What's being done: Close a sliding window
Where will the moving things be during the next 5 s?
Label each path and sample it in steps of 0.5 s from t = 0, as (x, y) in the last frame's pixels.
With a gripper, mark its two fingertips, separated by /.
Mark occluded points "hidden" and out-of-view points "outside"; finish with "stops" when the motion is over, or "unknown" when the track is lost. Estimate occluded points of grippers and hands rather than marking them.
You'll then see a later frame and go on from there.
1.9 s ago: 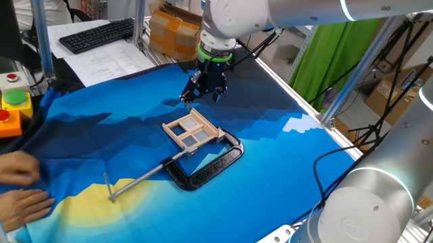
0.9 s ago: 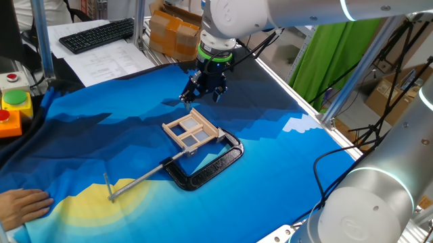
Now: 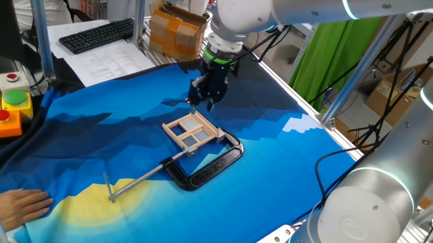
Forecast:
gripper: (191, 112)/(208, 110) (192, 109)/(200, 108) (191, 107)/(191, 107) (189, 107)/(189, 107) (189, 112)/(189, 112) (188, 118)/(188, 118) (187, 119)/(187, 119) (187, 119)/(187, 119) (188, 119)/(188, 119) (186, 120)/(186, 120) (186, 123)/(186, 123)

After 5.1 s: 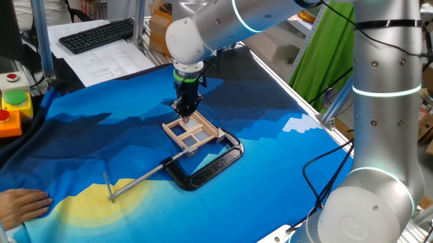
gripper: (185, 123)/(185, 123) (186, 125)/(186, 125) (185, 125)/(185, 125) (186, 126)/(186, 126) (186, 126)/(186, 126) (185, 126)/(185, 126) (184, 127)/(184, 127) (183, 128)/(183, 128) (182, 129)/(182, 129) (179, 131)/(179, 131) (176, 134)/(176, 134)

